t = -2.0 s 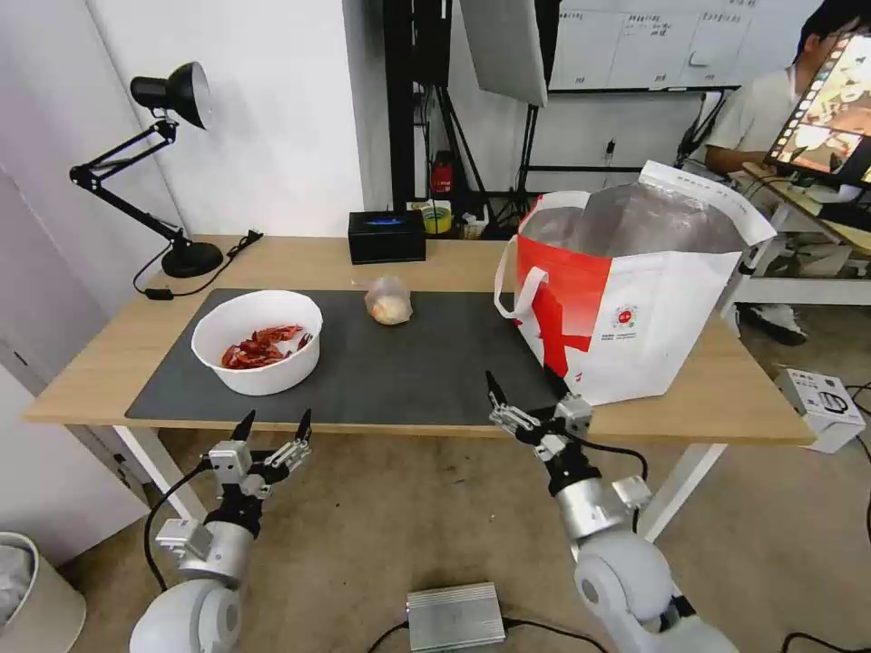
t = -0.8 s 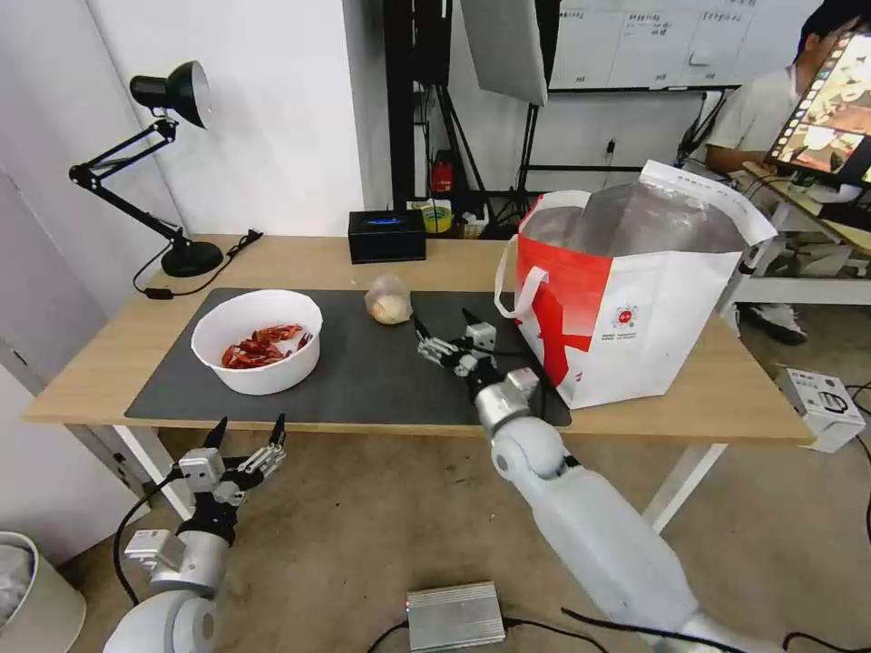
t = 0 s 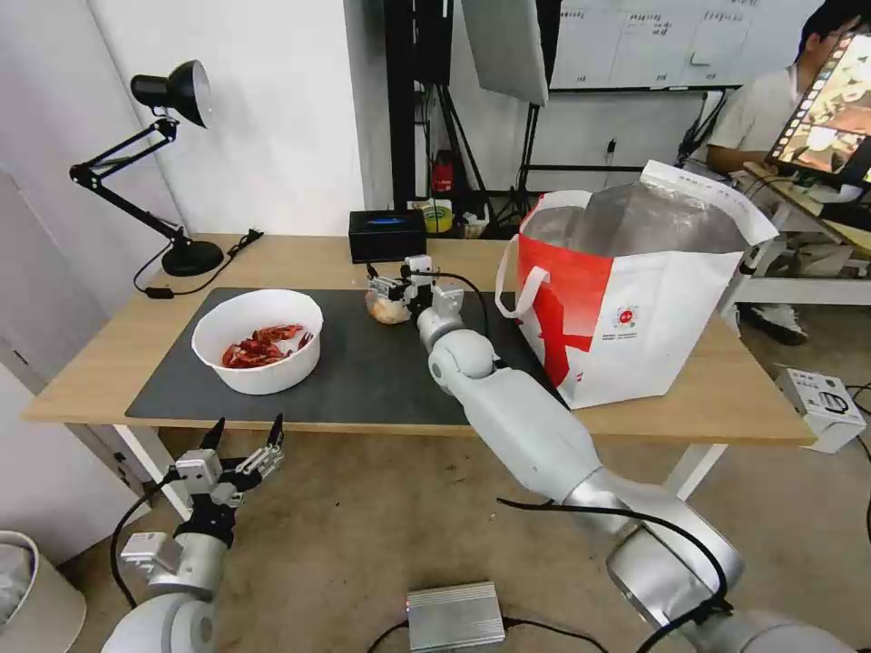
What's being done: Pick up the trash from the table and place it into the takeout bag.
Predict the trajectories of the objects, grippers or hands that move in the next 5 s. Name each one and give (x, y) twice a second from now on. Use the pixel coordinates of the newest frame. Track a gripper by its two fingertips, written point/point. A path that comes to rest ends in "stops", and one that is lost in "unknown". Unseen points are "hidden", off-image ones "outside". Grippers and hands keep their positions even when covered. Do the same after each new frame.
clear plastic bag of food scraps: (388, 301) (388, 301) (388, 301) (388, 301) (387, 302) (388, 302) (389, 302) (394, 287) (403, 269) (434, 270) (498, 299)
robot's left gripper: (221, 422)/(281, 417) (223, 427)/(282, 421) (227, 430)/(286, 424) (238, 429)/(296, 426) (240, 433)/(298, 429) (239, 429)/(297, 426) (237, 431)/(295, 427) (226, 430)/(285, 426) (221, 431)/(280, 426) stops
robot's right gripper: (416, 258)/(368, 265) (415, 263)/(370, 264) (411, 285)/(367, 286) (419, 295)/(377, 300) (418, 302)/(377, 310) (409, 307)/(387, 310) (398, 311)/(396, 311) (387, 293)/(384, 294) (405, 260)/(402, 261) (441, 288)/(439, 289) (505, 309)/(502, 310)

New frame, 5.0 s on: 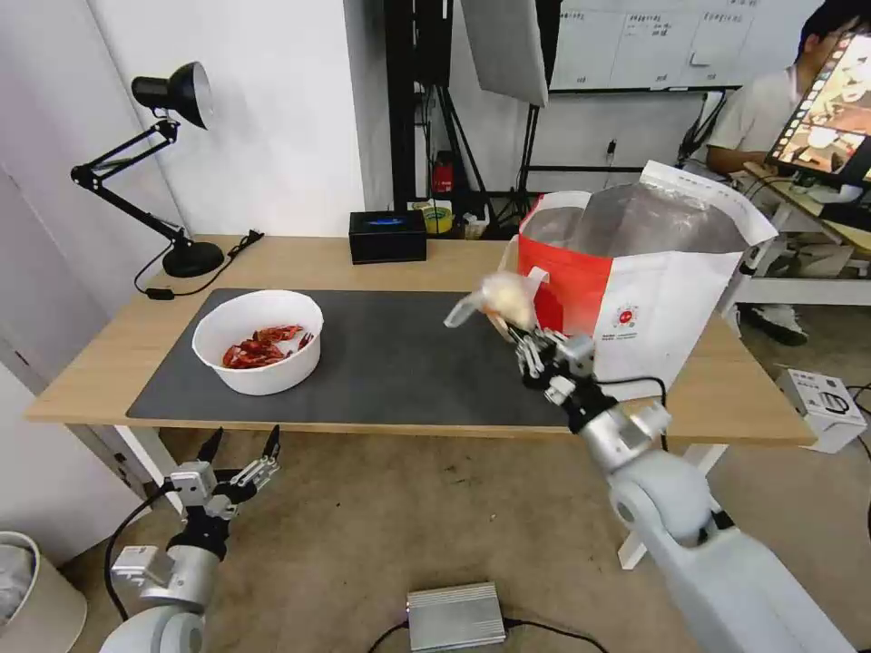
clear plastic bag of food scraps: (502, 301) (629, 211) (709, 163) (704, 156) (660, 186) (653, 206) (653, 225) hidden hidden hidden hidden
robot's right gripper: (506, 310)/(504, 312) (614, 239)/(611, 240) (712, 172)/(709, 172) (701, 170)/(698, 169) (654, 201)/(652, 200) (664, 213)/(646, 204) (686, 225)/(643, 200) (690, 213)/(643, 184) (672, 175)/(609, 180) (670, 240)/(602, 249) (671, 335)/(606, 338)

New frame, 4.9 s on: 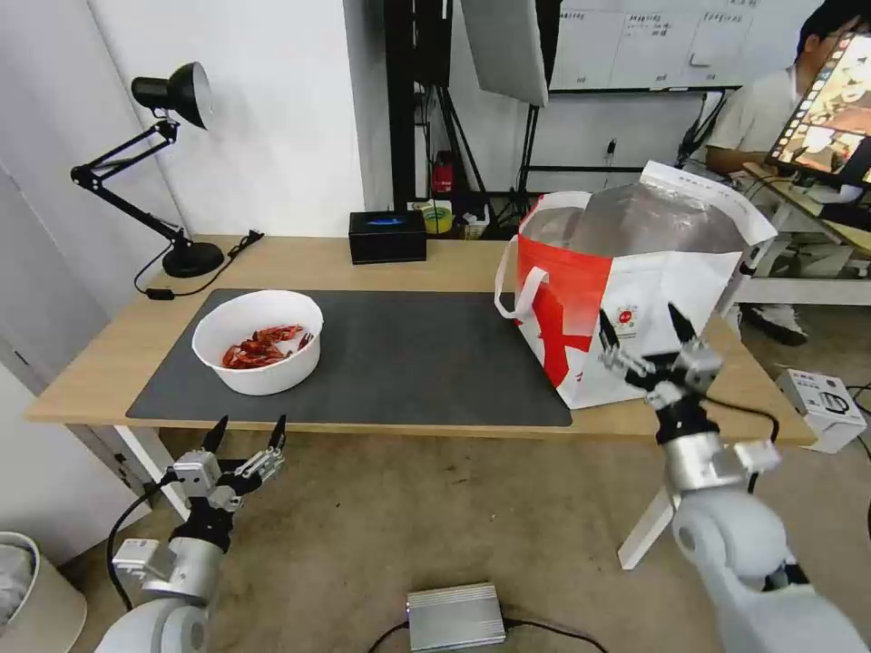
robot's left gripper: (225, 420)/(285, 417) (235, 419)/(293, 417) (236, 418)/(294, 416) (236, 416)/(294, 414) (218, 388)/(279, 385) (195, 339)/(257, 332) (202, 310)/(258, 301) (187, 302)/(241, 298) (198, 326)/(250, 325) (205, 331)/(249, 330) (219, 333)/(235, 333)
robot's right gripper: (669, 314)/(602, 320) (648, 369)/(583, 372) (608, 395)/(545, 399) (600, 404)/(537, 409) stops

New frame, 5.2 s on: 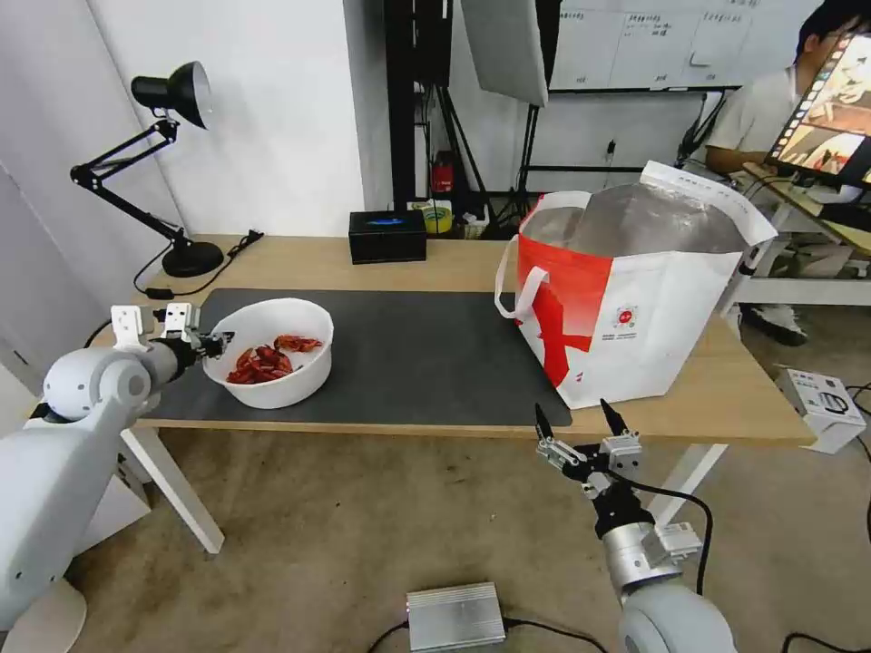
white bowl of crayfish shells: (268, 352) (296, 350) (324, 347) (370, 334) (450, 318) (554, 283) (651, 260) (710, 221) (728, 188) (683, 164) (648, 191)
robot's left gripper: (227, 333)/(232, 333) (247, 326)/(247, 326) (277, 315)/(277, 315) (325, 295)/(325, 295) (397, 272)/(398, 272) (492, 231)/(493, 231) (572, 208)/(573, 208) (634, 165)/(634, 165) (655, 143)/(655, 143) (600, 133)/(600, 133) (568, 164)/(568, 164)

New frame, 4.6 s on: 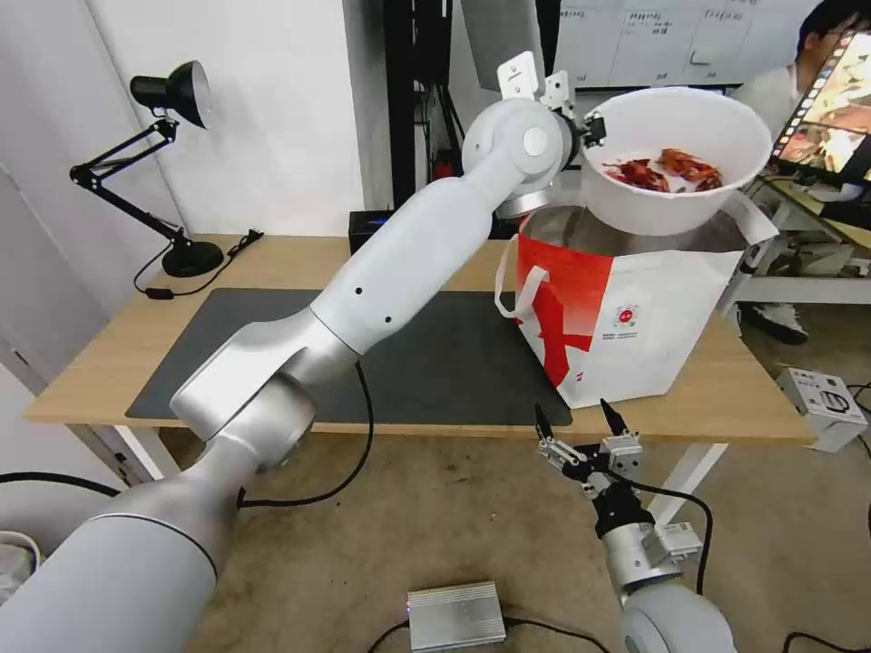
white bowl of crayfish shells: (674, 159) (642, 199) (625, 230) (625, 245) (615, 244) (621, 244) stops
robot's left gripper: (589, 133)/(589, 133) (564, 178)/(564, 178) (554, 198)/(565, 196) (542, 204)/(587, 193) (520, 210)/(581, 203) (536, 184)/(600, 185) (540, 140)/(604, 155) (460, 158)/(514, 183) (384, 196)/(440, 215) (317, 254)/(375, 269) (240, 320)/(307, 331)

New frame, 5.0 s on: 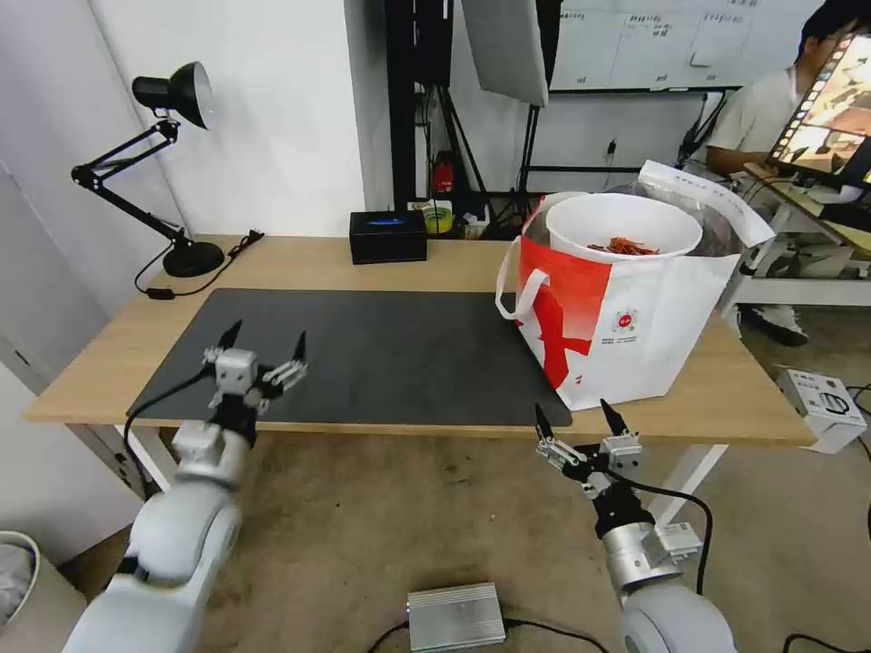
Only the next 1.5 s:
robot's left gripper: (240, 320)/(307, 331) (231, 370)/(300, 377) (246, 390)/(313, 392) (246, 395)/(312, 397)

